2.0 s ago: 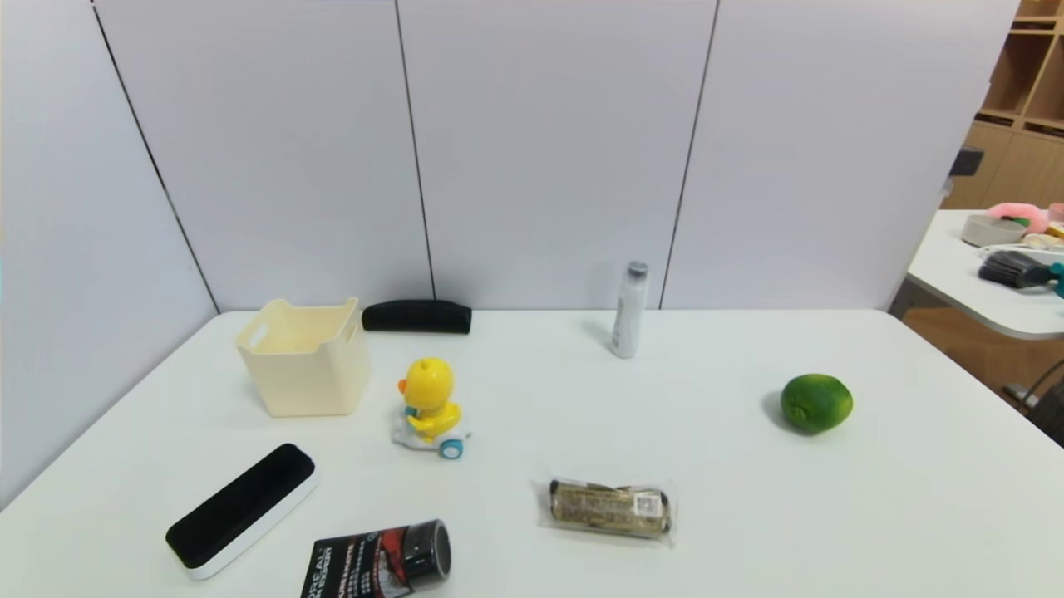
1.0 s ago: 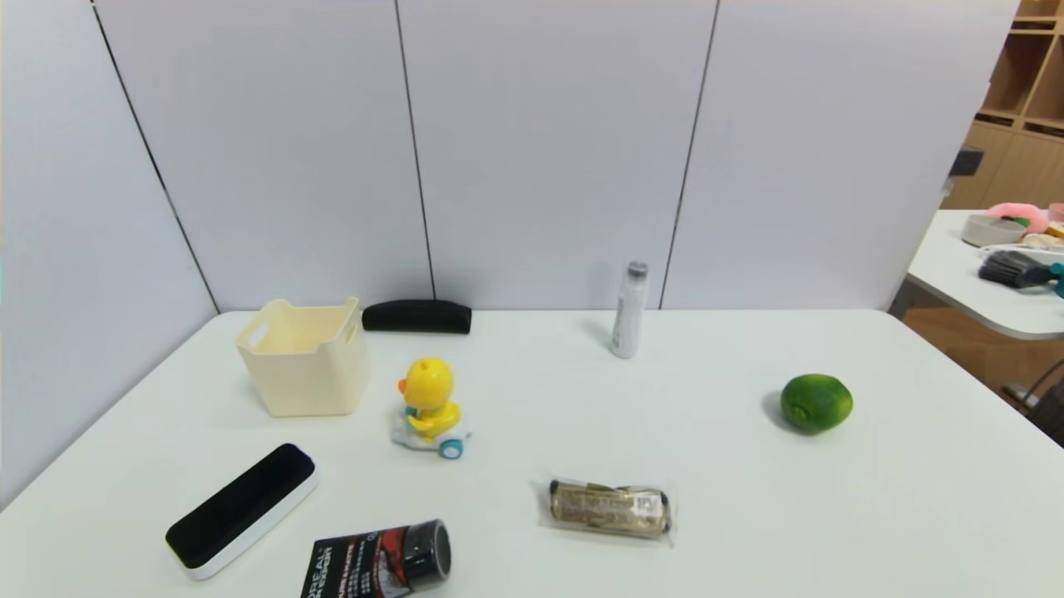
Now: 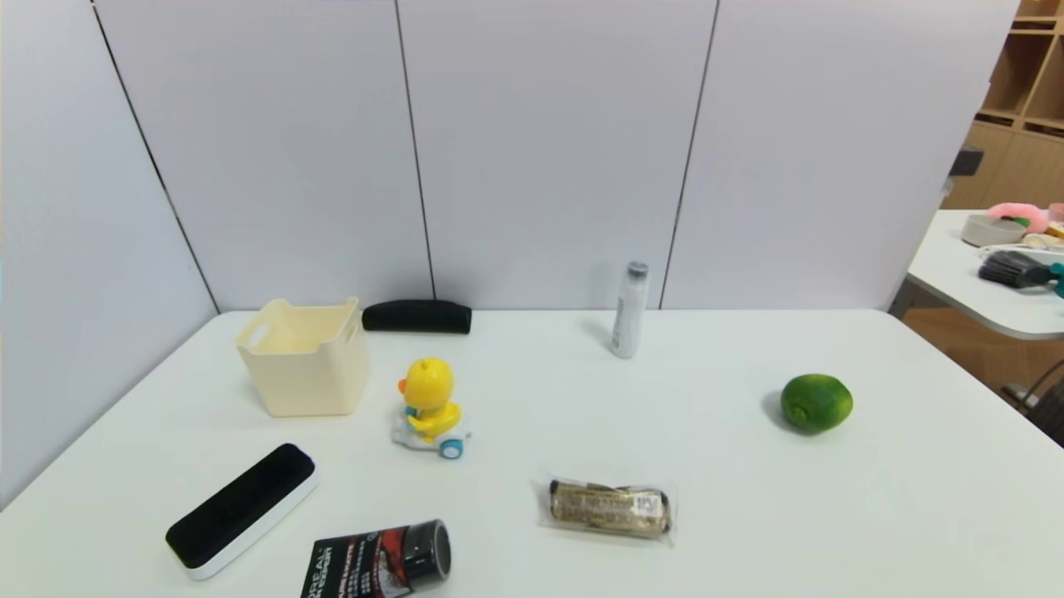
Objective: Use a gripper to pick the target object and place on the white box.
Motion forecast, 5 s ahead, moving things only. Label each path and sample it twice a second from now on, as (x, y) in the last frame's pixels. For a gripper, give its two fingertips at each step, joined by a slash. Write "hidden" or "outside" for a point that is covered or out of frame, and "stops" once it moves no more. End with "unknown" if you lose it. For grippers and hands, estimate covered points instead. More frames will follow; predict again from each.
robot's left gripper: outside outside (11, 559)/outside (216, 475)/(283, 559) (332, 433)/(394, 500) (369, 388)/(434, 437) (387, 394)/(450, 433) (394, 394)/(457, 427) (404, 390)/(465, 421) (416, 378)/(476, 406) (417, 378)/(477, 406)

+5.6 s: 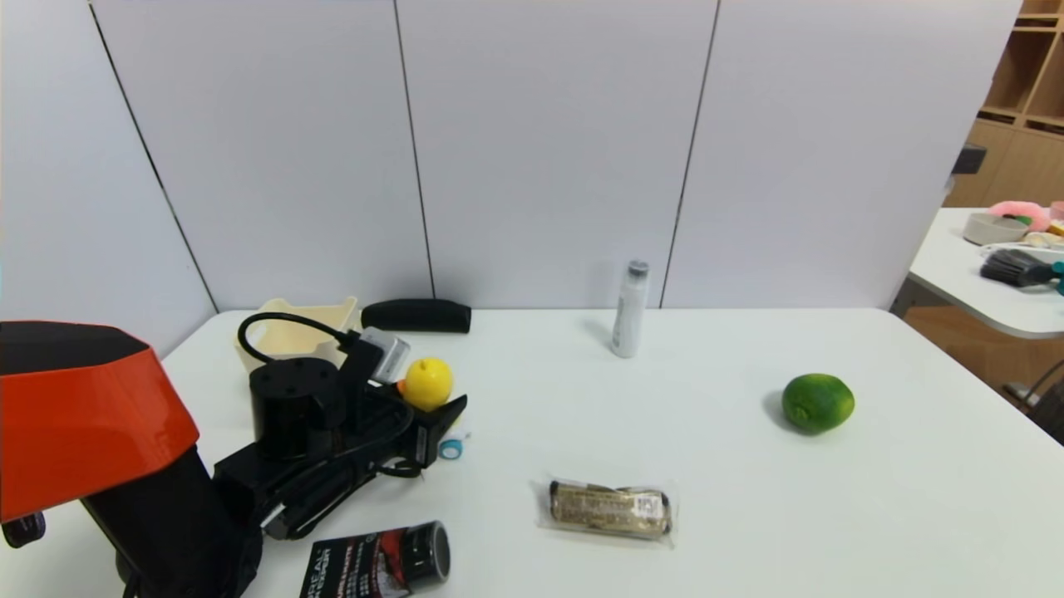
yellow toy duck on scooter: (431, 410) (438, 398) (441, 360) (427, 278) (368, 229) (275, 229) (284, 281) (295, 292) (302, 290) (308, 288) (313, 286)
robot's left gripper: (429, 381)/(465, 398) (440, 385)/(453, 391) (439, 371)/(452, 377) (440, 264)/(454, 269) (352, 211)/(368, 215) (266, 225)/(282, 228) (282, 277)/(298, 280) (294, 290)/(309, 292) (304, 276)/(319, 279) (313, 280)/(327, 282) (312, 280)/(327, 282)

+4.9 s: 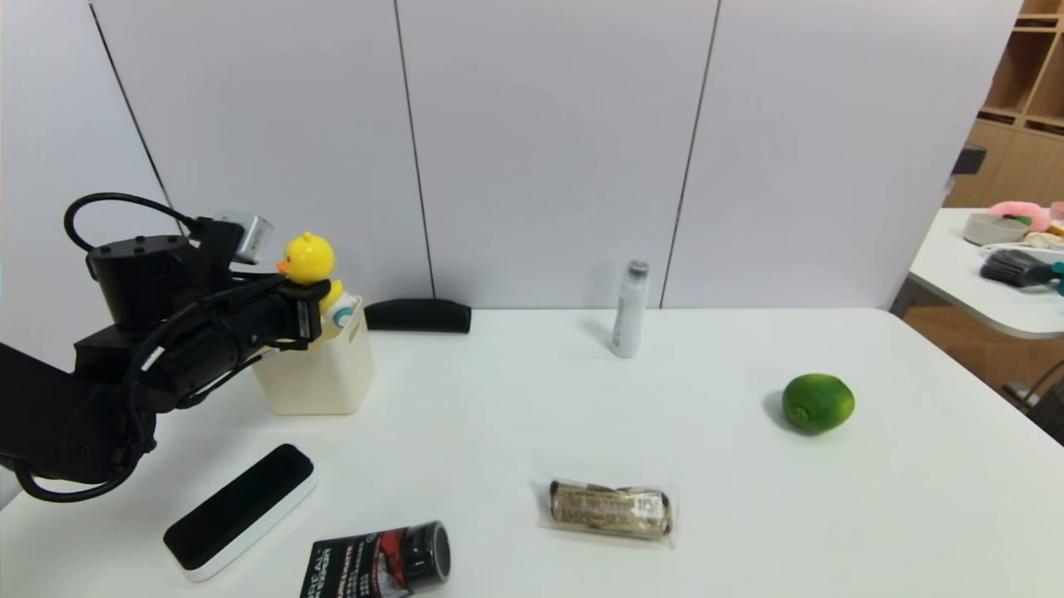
yellow toy duck on scooter: (313, 286) (313, 286) (314, 301) (319, 338) stops
robot's left gripper: (313, 280)/(327, 283) (311, 279)/(326, 282) (311, 286)/(325, 289) (295, 285)/(341, 294) (244, 234)/(316, 248) (69, 246)/(186, 280) outside/(92, 535) outside/(99, 587) outside outside outside

